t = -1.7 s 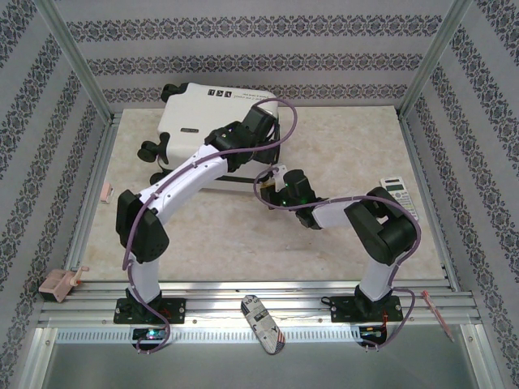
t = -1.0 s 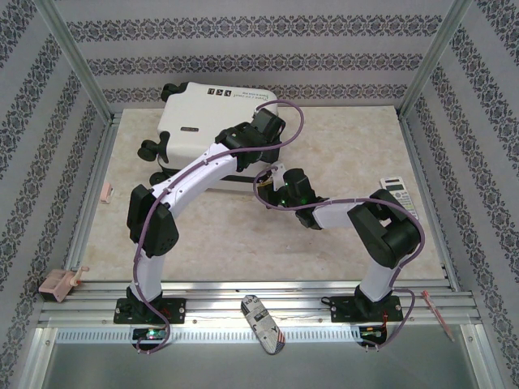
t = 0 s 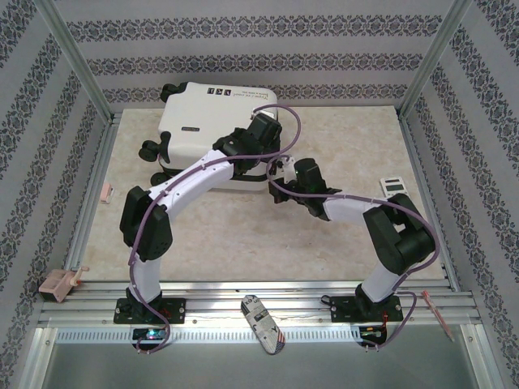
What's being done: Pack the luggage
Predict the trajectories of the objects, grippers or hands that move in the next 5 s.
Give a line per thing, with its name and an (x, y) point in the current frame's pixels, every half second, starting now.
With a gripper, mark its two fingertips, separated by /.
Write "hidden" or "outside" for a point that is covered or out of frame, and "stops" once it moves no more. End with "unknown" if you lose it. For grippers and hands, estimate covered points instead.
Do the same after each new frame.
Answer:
white hard-shell suitcase: (216, 136) (213, 137) (210, 138) (210, 135) (209, 135) (203, 139) (202, 138) (200, 137) stops
robot's left gripper: (243, 138)/(267, 146) (243, 139)/(265, 146) (227, 155)/(248, 163) (217, 173)/(237, 181) (214, 178)/(235, 187) (232, 136)/(257, 147) (229, 137)/(252, 149) (226, 142)/(249, 151) (225, 143)/(248, 151) (226, 142)/(250, 153) (233, 136)/(256, 147)
robot's right gripper: (270, 183)/(270, 183) (272, 176)/(273, 176) (259, 192)/(259, 192) (268, 172)/(268, 172) (271, 172)/(271, 171) (256, 187)/(257, 187) (256, 187)/(256, 187) (256, 176)/(256, 176) (256, 171)/(257, 170) (256, 173)/(257, 173) (252, 174)/(252, 174)

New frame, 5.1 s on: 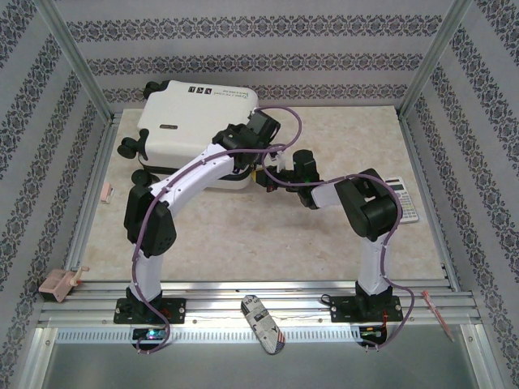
white hard-shell suitcase: (197, 135) (195, 134) (195, 135) (194, 135) (194, 136) (194, 136) (194, 137) (195, 141) (196, 145) stops
robot's left gripper: (233, 136)/(255, 147) (230, 137)/(252, 147) (227, 144)/(249, 152) (223, 149)/(245, 156) (222, 148)/(244, 153) (223, 148)/(244, 153) (223, 151)/(243, 156) (218, 162)/(239, 168) (214, 167)/(237, 175) (199, 163)/(228, 169) (155, 168)/(187, 164)
robot's right gripper: (252, 174)/(252, 174) (250, 173)/(250, 173) (247, 181)/(248, 181) (247, 181)/(247, 181) (252, 173)/(252, 173) (259, 155)/(260, 155) (288, 144)/(288, 144) (267, 156)/(270, 155) (257, 168)/(262, 164) (259, 170)/(267, 165) (258, 116)/(273, 110)

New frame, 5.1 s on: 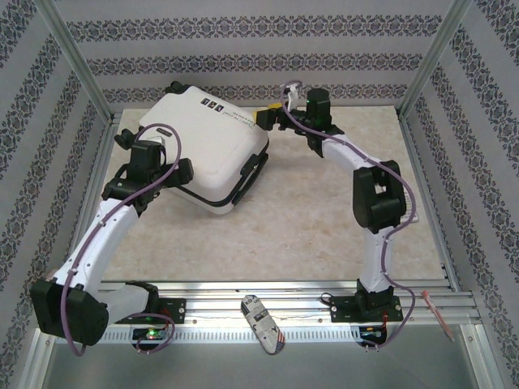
white hard-shell suitcase: (197, 148) (205, 148) (217, 150) stops
robot's left gripper: (155, 172)/(186, 167) (165, 166)/(192, 159) (173, 161)/(200, 156) (204, 138)/(234, 143) (231, 145)/(258, 154) stops
robot's right gripper: (254, 114)/(268, 109) (256, 131)/(264, 128) (265, 136)/(275, 133) (289, 134)/(305, 130) (267, 190)/(278, 185) (261, 190)/(272, 185) (258, 186)/(265, 182) (257, 185)/(260, 183) (253, 186)/(259, 184) stops

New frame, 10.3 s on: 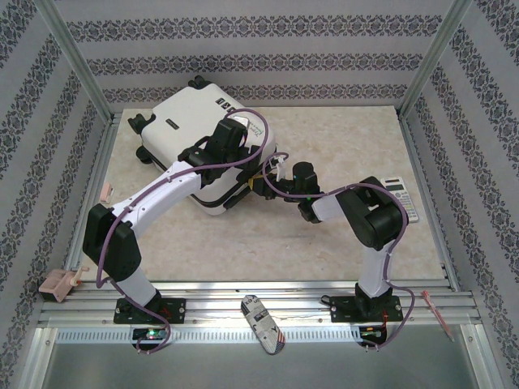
white hard-shell suitcase: (208, 147) (208, 147) (208, 147) (208, 146) (208, 146) (212, 151) (216, 157) stops
robot's left gripper: (227, 146)/(254, 153) (227, 146)/(254, 153) (227, 146)/(254, 152) (226, 146)/(253, 152) (226, 146)/(253, 153) (228, 147)/(253, 154) (238, 163)/(261, 174) (228, 171)/(254, 184) (224, 168)/(250, 179) (225, 167)/(251, 178) (227, 157)/(254, 170)
robot's right gripper: (249, 181)/(252, 180) (247, 181)/(249, 180) (247, 179)/(247, 179) (251, 178)/(251, 178) (260, 169)/(260, 169) (272, 159)/(272, 159) (279, 175)/(279, 175) (283, 182)/(283, 182) (287, 174)/(287, 174) (288, 167)/(288, 167) (287, 167)/(288, 167)

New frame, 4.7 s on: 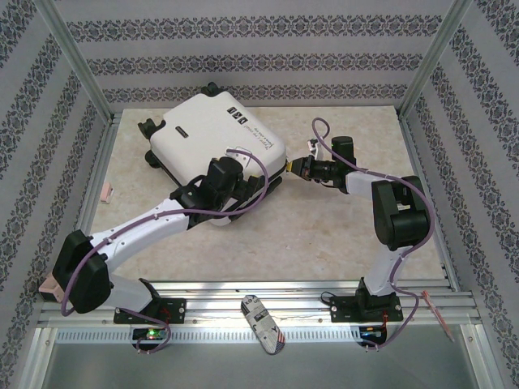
white hard-shell suitcase: (217, 156) (217, 156) (215, 156) (208, 159) (204, 162) (204, 162) (204, 162) (206, 161) (209, 158) (215, 157) (228, 158)
robot's left gripper: (225, 166)/(250, 178) (239, 135)/(266, 148) (255, 121)/(279, 133) (245, 143)/(268, 154) (238, 154)/(261, 163) (238, 154)/(262, 163) (210, 155)/(241, 166) (148, 177)/(180, 173) (156, 180)/(185, 173) (164, 157)/(190, 151) (181, 152)/(209, 151)
robot's right gripper: (288, 167)/(288, 167) (287, 167)/(287, 167) (286, 167)/(286, 167) (272, 187)/(272, 187) (274, 186)/(274, 186) (275, 194)/(276, 194) (271, 182)/(279, 181) (264, 157)/(275, 156) (251, 165)/(259, 164) (258, 177)/(264, 175) (273, 185)/(284, 181)

